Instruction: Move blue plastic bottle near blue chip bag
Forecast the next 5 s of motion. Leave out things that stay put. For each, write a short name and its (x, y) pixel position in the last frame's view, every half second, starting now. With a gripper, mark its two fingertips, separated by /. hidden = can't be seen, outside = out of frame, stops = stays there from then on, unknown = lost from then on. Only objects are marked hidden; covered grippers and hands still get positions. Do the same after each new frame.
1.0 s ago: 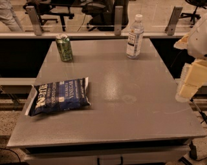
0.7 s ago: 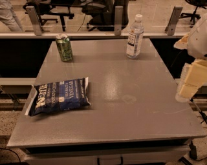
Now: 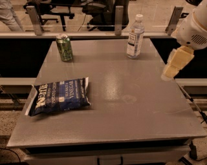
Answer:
clear plastic bottle with white cap: (135, 38) (135, 38) (135, 38) (135, 38) (135, 38) (135, 38) (135, 38) (135, 38) (135, 38) (133, 38) (127, 37)
robot gripper with yellow fingers: (165, 78)/(171, 35) (158, 64)/(172, 28) (151, 56)/(168, 24) (143, 50)/(161, 23) (136, 44)/(155, 21) (133, 42)/(152, 21) (130, 41)/(150, 21) (129, 41)/(145, 23) (128, 39)/(135, 28) (126, 38)/(129, 31) (121, 38)/(124, 30)

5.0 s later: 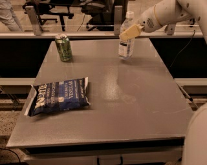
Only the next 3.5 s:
clear plastic bottle with white cap: (127, 37) (118, 43) (108, 49) (105, 55) (103, 60) (102, 64) (102, 66) (101, 67)
robot gripper with yellow fingers: (121, 38)/(124, 30) (112, 44)/(115, 35) (103, 50)/(106, 41) (100, 57)/(103, 47) (98, 63)/(101, 52) (97, 67)/(100, 56) (96, 69)/(100, 58) (97, 77)/(100, 55)

